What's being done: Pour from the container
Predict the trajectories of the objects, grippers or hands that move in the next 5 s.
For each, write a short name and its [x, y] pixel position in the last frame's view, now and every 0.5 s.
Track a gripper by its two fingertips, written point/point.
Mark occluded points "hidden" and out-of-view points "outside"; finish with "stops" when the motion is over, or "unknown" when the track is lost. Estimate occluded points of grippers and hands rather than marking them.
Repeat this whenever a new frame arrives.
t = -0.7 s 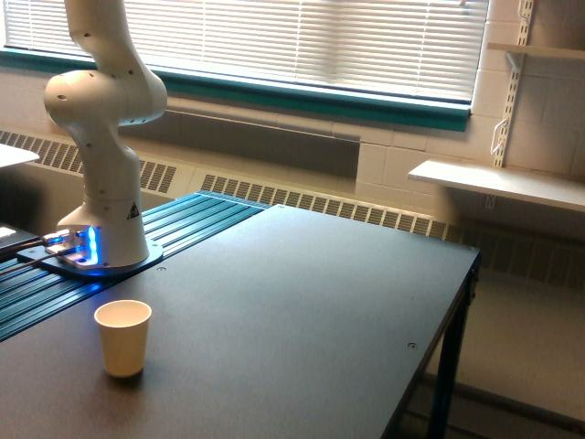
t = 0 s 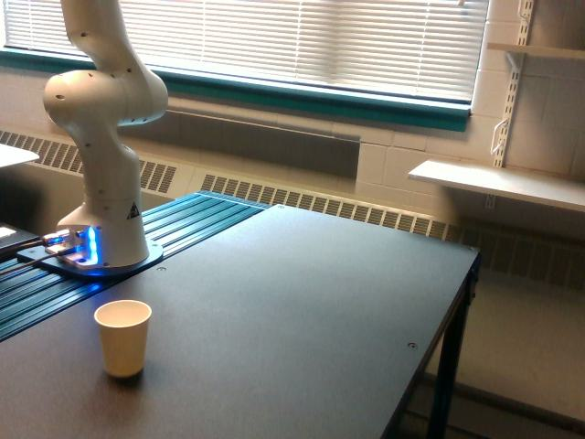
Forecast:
clear plastic cup: hidden hidden hidden [173, 147] [125, 179] [113, 203] [111, 224] [110, 241] [111, 244] [111, 246] [108, 249]
small colorful candies: hidden hidden hidden [157, 152] [113, 177] [107, 204] [111, 232] [116, 265] [127, 316] [133, 347] [133, 347]
white paper cup: [123, 338] [123, 338] [123, 338] [123, 338] [123, 338] [123, 338] [123, 338] [125, 338] [131, 341] stops
gripper: outside outside [251, 76]/[255, 76] [166, 159]/[171, 159] [121, 178]/[126, 177] [95, 200]/[99, 200] [89, 218]/[94, 217] [100, 232]/[105, 231] stops

